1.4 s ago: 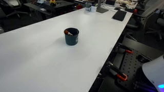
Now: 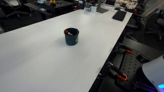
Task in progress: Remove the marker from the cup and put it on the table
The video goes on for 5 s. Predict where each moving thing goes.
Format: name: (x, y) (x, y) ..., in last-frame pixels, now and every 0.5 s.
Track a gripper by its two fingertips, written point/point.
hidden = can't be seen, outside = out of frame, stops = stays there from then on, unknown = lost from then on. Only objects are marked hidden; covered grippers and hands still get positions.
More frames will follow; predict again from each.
brown and white marker: (71, 35) (71, 35) (71, 35) (71, 35) (71, 35) (71, 36) (71, 37) (70, 34) (68, 18) (77, 9) (83, 26)
gripper: (87, 2)/(81, 9) (74, 11)/(70, 19) (71, 13)/(69, 21) (72, 21)/(71, 29) (74, 29)/(74, 34) (73, 32)/(73, 37) (72, 35)/(72, 37) (71, 35)/(71, 37) (68, 17)/(68, 18) (79, 8)/(78, 9) (85, 27)/(84, 28)

